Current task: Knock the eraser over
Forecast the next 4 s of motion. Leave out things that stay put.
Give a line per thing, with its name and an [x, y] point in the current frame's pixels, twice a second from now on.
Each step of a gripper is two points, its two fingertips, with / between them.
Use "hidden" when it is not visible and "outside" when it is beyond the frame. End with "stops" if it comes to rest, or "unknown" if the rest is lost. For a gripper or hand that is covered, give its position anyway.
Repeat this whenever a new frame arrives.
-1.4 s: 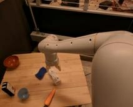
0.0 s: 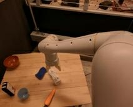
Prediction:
black and white eraser: [8, 89] [8, 89] [8, 89] [8, 89] [8, 89] [8, 89] [9, 89] [16, 88] [23, 90]
small blue cup: [23, 94] [23, 94] [23, 94] [23, 94] [23, 94] [23, 94] [24, 94] [25, 95] [25, 97]
robot gripper: [47, 72]/[60, 70] [44, 74]/[57, 71] [41, 77]/[53, 71] [32, 80]/[44, 73] [17, 84]/[29, 75] [6, 86]/[20, 76] [2, 87]/[16, 77] [1, 85]/[13, 79] [1, 84]/[14, 78]

